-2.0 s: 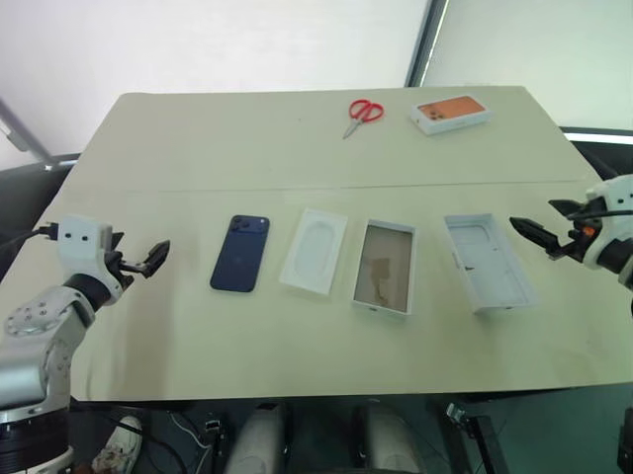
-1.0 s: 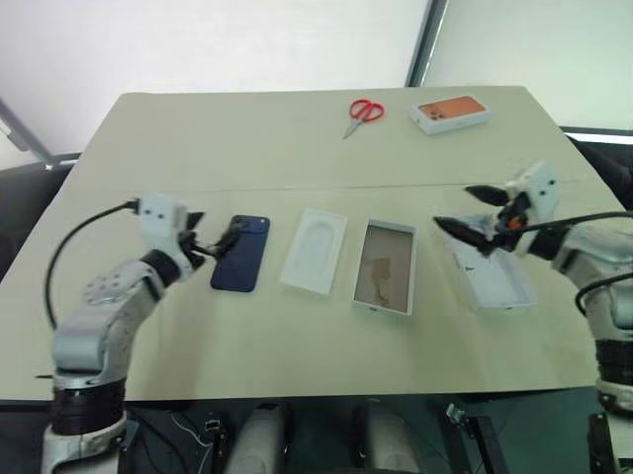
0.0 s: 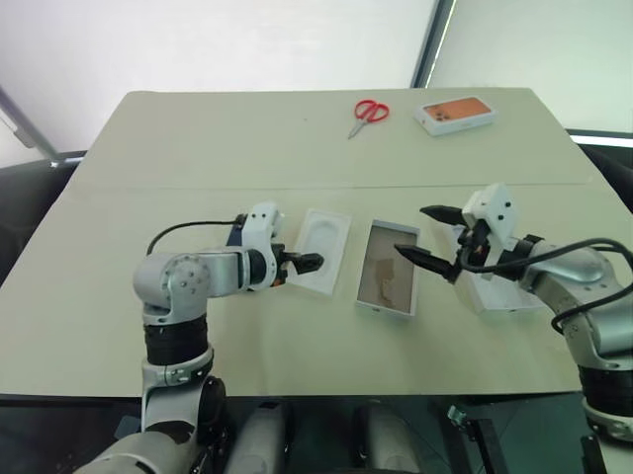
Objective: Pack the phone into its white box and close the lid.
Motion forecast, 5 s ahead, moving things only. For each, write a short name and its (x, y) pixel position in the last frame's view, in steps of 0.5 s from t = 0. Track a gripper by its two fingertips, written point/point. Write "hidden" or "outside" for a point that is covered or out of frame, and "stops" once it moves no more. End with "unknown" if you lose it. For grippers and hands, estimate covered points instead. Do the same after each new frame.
white moulded insert tray: (318, 251) (330, 245) (343, 228) (372, 249) (384, 263) (385, 265) (386, 263) (386, 263) (387, 263) (389, 264) (384, 265)
left gripper: (323, 260)/(302, 263) (318, 254)/(313, 256) (325, 236)/(322, 239) (353, 252)/(349, 255) (361, 247)/(356, 252) (315, 251)/(304, 244) (304, 277)/(286, 251) (298, 292)/(275, 256) (296, 292)/(273, 256) stops
right gripper: (394, 246)/(419, 209) (393, 244)/(420, 207) (400, 238)/(428, 202) (406, 235)/(434, 201) (403, 241)/(430, 205) (400, 250)/(415, 226) (395, 251)/(400, 239) (386, 254)/(386, 250) (377, 283)/(379, 276) (382, 303)/(383, 288) (385, 312)/(386, 306)

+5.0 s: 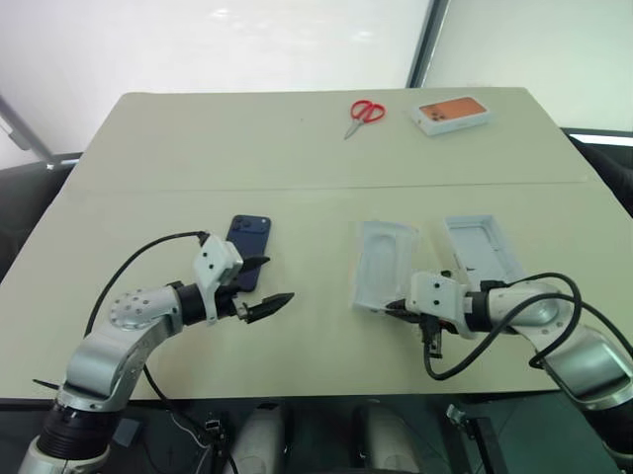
white moulded insert tray: (384, 265) (368, 268) stops
white box base with brown interior: (384, 269) (368, 271) stops
dark blue phone: (240, 254) (240, 254) (240, 254) (240, 254) (242, 254) (250, 254) (259, 254) stops
left gripper: (295, 293)/(271, 259) (297, 294)/(274, 259) (270, 260)/(242, 236) (234, 233)/(210, 232) (231, 246)/(222, 253) (248, 251)/(237, 258) (257, 252)/(245, 260) (259, 252)/(247, 260) stops
right gripper: (385, 312)/(386, 306) (381, 315)/(382, 309) (358, 296)/(362, 255) (300, 264)/(307, 235) (269, 264)/(270, 259) (272, 266)/(273, 261) (285, 258)/(286, 253) (297, 248)/(298, 243) (287, 259)/(288, 254) (283, 263)/(284, 258) (283, 263)/(284, 258)

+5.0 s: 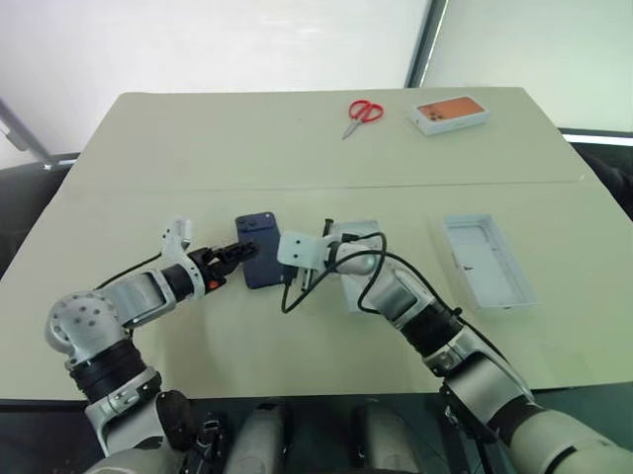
dark blue phone: (261, 251) (263, 242) (260, 253) (259, 253) (255, 253) (252, 253) (249, 254) (250, 247) (260, 222) (322, 237) (352, 246)
left gripper: (258, 247)/(248, 255) (256, 230)/(247, 240) (257, 250)/(246, 259) (250, 251)/(242, 257) (257, 251)/(245, 258) (257, 250)/(245, 258) (257, 249)/(245, 258) (244, 250)/(240, 255) (254, 228)/(250, 233) (316, 241)/(313, 246) (348, 246)/(344, 251)
right gripper: (283, 263)/(284, 258) (283, 263)/(284, 258) (282, 263)/(283, 258) (280, 263)/(281, 258) (277, 264)/(278, 259) (274, 265)/(275, 260) (272, 266)/(273, 261) (272, 266)/(273, 261) (309, 247)/(310, 244) (389, 242)/(391, 239) (396, 245)/(398, 242)

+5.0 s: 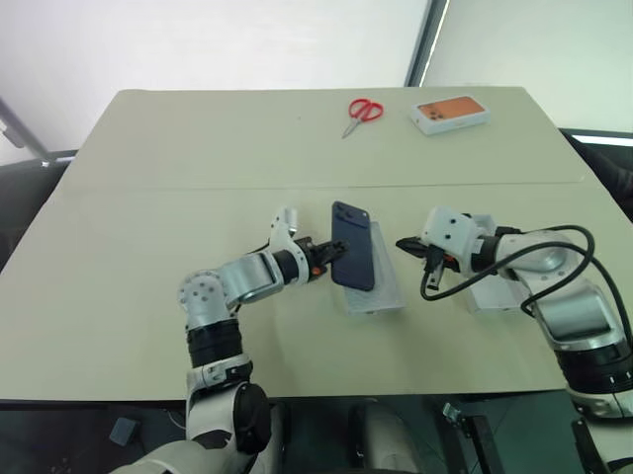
white box base with brown interior: (365, 268) (369, 268) (373, 268) (373, 268) (373, 268) (381, 268) (393, 267) stops
dark blue phone: (352, 246) (369, 255) (372, 267) (372, 267) (372, 267) (380, 267) (393, 266) (390, 265) stops
left gripper: (348, 246)/(344, 251) (364, 254)/(360, 259) (362, 252)/(351, 260) (281, 239)/(277, 244) (308, 273)/(305, 275) (357, 287)/(354, 289) (367, 283)/(364, 285) (361, 274)/(358, 276) (350, 274)/(347, 276) (339, 275)/(336, 277) (324, 288)/(321, 290)
right gripper: (396, 245)/(398, 242) (396, 244)/(398, 241) (393, 243)/(395, 240) (392, 242)/(394, 239) (407, 243)/(408, 240) (410, 273)/(411, 269) (422, 276)/(423, 273) (424, 281)/(437, 245) (433, 280)/(453, 253) (441, 279)/(469, 262) (444, 265)/(454, 262)

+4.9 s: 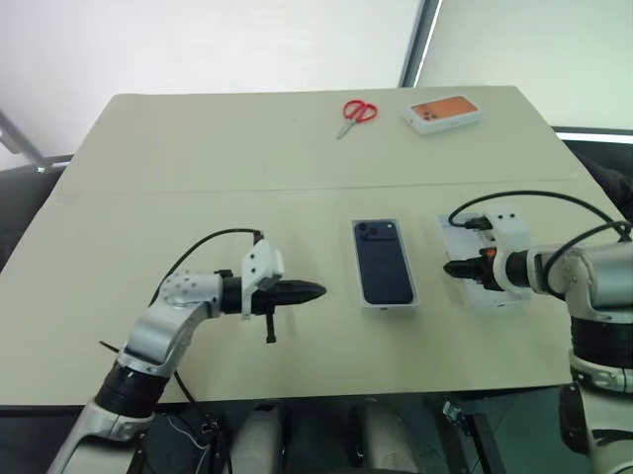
white box lid with blue phone print: (483, 261) (482, 252) (388, 189) (350, 203) (331, 227) (346, 242) (368, 258) (378, 267) (380, 269) (382, 269) (388, 258)
left gripper: (326, 289)/(323, 291) (315, 283)/(313, 285) (290, 262)/(287, 264) (286, 258)/(283, 260) (296, 253)/(293, 255) (325, 247)/(322, 249) (357, 241)/(354, 243) (322, 236)/(319, 238) (333, 260)/(330, 262) (346, 270)/(343, 272) (353, 253)/(350, 255)
right gripper: (443, 268)/(454, 266) (449, 255)/(453, 247) (374, 193)/(380, 196) (334, 198)/(341, 200) (321, 206)/(331, 211) (348, 203)/(359, 211) (373, 205)/(385, 214) (402, 225)/(427, 216) (414, 238)/(423, 229) (407, 245)/(410, 241) (413, 243)/(415, 239)

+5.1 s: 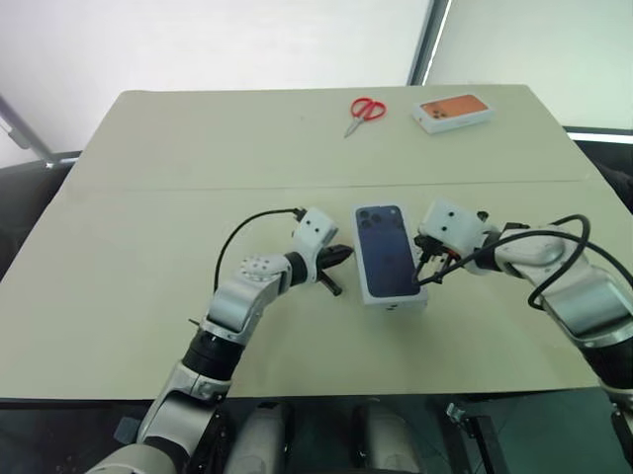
white box lid with blue phone print: (389, 256) (388, 258) (388, 261) (391, 263) (396, 260) (398, 260) (396, 261) (402, 263) (402, 264) (401, 266) (393, 264)
left gripper: (354, 249)/(351, 251) (354, 255)/(351, 257) (353, 261)/(350, 263) (357, 274)/(354, 276) (363, 268)/(360, 270) (365, 268)/(362, 270) (353, 263)/(350, 265) (348, 249)/(345, 251) (370, 228)/(367, 230) (385, 240)/(382, 242) (329, 219)/(326, 221)
right gripper: (414, 242)/(416, 238) (418, 242)/(420, 239) (422, 243)/(424, 239) (418, 248)/(420, 245) (420, 247)/(422, 244) (421, 246)/(423, 243) (436, 240)/(438, 237) (441, 251)/(443, 248) (419, 286)/(421, 282) (410, 297)/(412, 293) (423, 240)/(425, 237)

